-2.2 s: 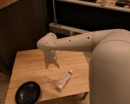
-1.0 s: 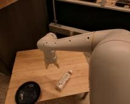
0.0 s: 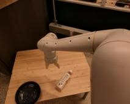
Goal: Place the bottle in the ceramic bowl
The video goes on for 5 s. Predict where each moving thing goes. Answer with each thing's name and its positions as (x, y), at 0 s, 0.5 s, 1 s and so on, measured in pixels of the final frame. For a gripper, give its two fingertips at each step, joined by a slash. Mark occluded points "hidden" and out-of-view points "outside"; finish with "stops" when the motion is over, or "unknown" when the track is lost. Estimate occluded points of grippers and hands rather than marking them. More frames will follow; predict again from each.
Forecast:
robot's right gripper: (47, 67)/(59, 66) (50, 65)/(62, 67) (50, 66)/(63, 68) (50, 66)/(63, 68) (52, 68)/(64, 68) (60, 72)/(73, 71) (62, 72)/(75, 71) (62, 72)/(74, 71) (61, 73)/(73, 73) (60, 76)/(72, 76) (59, 77)/(70, 78)

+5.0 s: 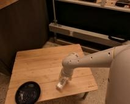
plastic bottle with white label: (64, 81) (64, 81) (61, 80) (54, 78) (50, 79) (49, 79) (44, 77) (42, 76) (40, 76) (34, 80) (20, 89)
robot's right gripper: (59, 77)/(70, 78) (57, 79)/(68, 80) (55, 79)/(66, 79) (48, 80)/(59, 78) (48, 82)/(51, 82) (50, 82)/(51, 81) (47, 79)/(48, 79) (43, 78)/(44, 78) (42, 78)/(43, 78) (35, 80)/(36, 79) (19, 91)/(22, 88)

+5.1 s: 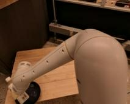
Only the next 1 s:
plastic bottle with white label: (18, 90) (21, 95) (24, 94)
robot's right gripper: (16, 95)/(21, 91) outside/(26, 91) (15, 103)/(29, 88)

